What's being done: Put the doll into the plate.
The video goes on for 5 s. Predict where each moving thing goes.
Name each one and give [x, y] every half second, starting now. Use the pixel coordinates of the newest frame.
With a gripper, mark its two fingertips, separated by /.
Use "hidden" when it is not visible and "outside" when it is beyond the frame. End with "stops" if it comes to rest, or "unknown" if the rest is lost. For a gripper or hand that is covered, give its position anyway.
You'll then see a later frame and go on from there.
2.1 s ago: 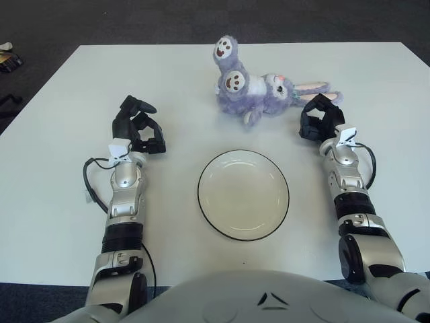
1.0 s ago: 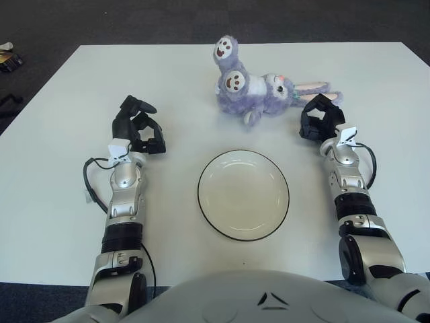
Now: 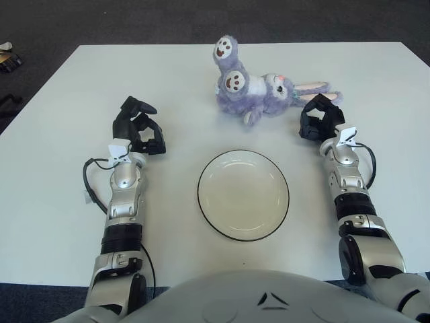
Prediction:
left gripper: [147, 120]/[157, 112] [147, 120]/[157, 113] [147, 120]/[157, 113] [147, 120]/[157, 113] [147, 120]/[157, 113] [148, 121]/[157, 114] [148, 121]/[157, 113] [149, 120]/[159, 114] [151, 120]/[163, 114] [158, 121]/[168, 115] [162, 121]/[173, 115]
right gripper: [303, 113]/[305, 109] [303, 113]/[305, 109] [303, 113]/[305, 109] [303, 113]/[305, 109] [303, 113]/[305, 109] [303, 113]/[305, 109] [302, 113]/[304, 109] [303, 113]/[305, 110] [303, 112]/[306, 111] [301, 107]/[305, 105] [297, 105]/[303, 96]

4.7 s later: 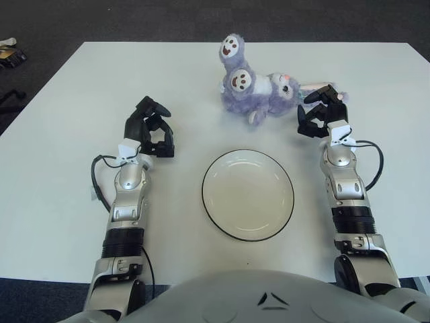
left gripper: [161, 121]/[171, 116] [164, 120]/[174, 115] [167, 120]/[177, 114] [170, 119]/[181, 113] [172, 119]/[183, 114] [173, 119]/[185, 114] [173, 118]/[186, 113] [175, 118]/[188, 111] stops
right gripper: [300, 105]/[304, 102] [295, 105]/[303, 92] [290, 106]/[301, 82] [287, 106]/[300, 73] [288, 102]/[296, 62] [288, 98]/[291, 54] [284, 94]/[286, 49] [283, 94]/[284, 50] [279, 96]/[279, 55] [275, 97]/[273, 59] [272, 98]/[268, 63]

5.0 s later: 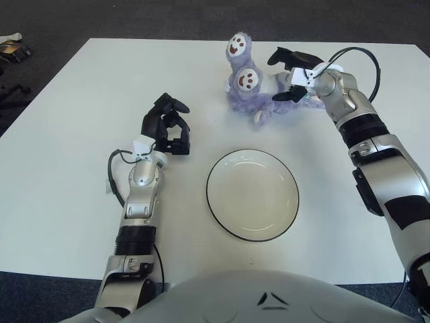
purple plush rabbit doll: [271, 88] [271, 88] [270, 89] [270, 91] [270, 91] [268, 92] [267, 93] [267, 96] [267, 98] stops
right gripper: [272, 98]/[268, 63] [271, 101]/[268, 67] [269, 103]/[267, 72] [268, 107]/[266, 76] [267, 109]/[265, 78] [266, 111]/[265, 80] [267, 113]/[265, 83] [269, 115]/[265, 85] [271, 117]/[265, 87] [273, 116]/[266, 86] [275, 114]/[267, 85]

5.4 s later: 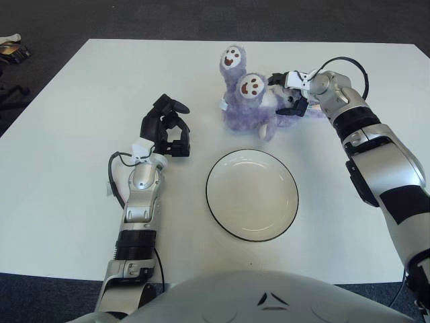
purple plush rabbit doll: [268, 101] [270, 104] [272, 107] [272, 110] [273, 110] [275, 112] [277, 109] [278, 106] [278, 106] [278, 102] [278, 97]
right gripper: [276, 112]/[267, 83] [279, 117]/[267, 83] [282, 121]/[266, 82] [286, 120]/[266, 88] [285, 122]/[267, 93] [289, 124]/[271, 95] [291, 122]/[277, 94] [290, 120]/[280, 93] [291, 118]/[281, 92] [292, 117]/[281, 89] [296, 112]/[281, 83]

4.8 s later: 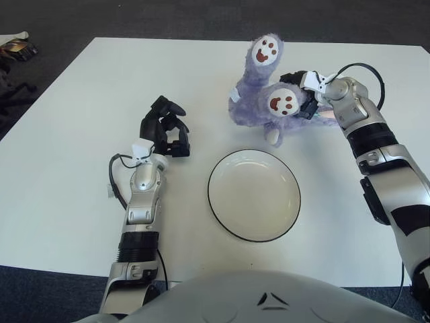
purple plush rabbit doll: [278, 98] [278, 96] [280, 91] [279, 103] [280, 109] [282, 114] [287, 130] [288, 150] [277, 170] [270, 177] [263, 179]
right gripper: [293, 116]/[280, 86] [300, 106]/[282, 78] [301, 99]/[284, 74] [292, 108]/[277, 82] [287, 113]/[270, 92] [282, 117]/[261, 103] [282, 135]/[256, 114] [282, 149]/[252, 123] [282, 156]/[251, 129] [283, 160]/[248, 131] [282, 166]/[243, 131]

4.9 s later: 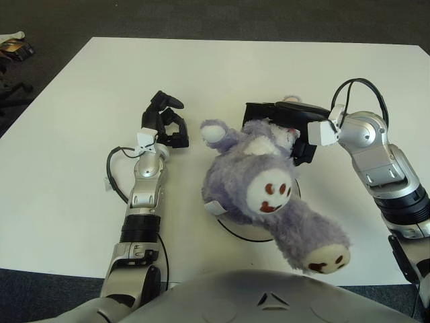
right gripper: [283, 165]/[243, 131] [279, 170]/[240, 134] [280, 173]/[240, 138] [285, 171]/[243, 136] [291, 163]/[249, 128] [296, 152]/[255, 116] [301, 127]/[264, 91] [306, 114]/[272, 78] [313, 101]/[290, 64] [323, 96]/[311, 60] [330, 95]/[328, 60]

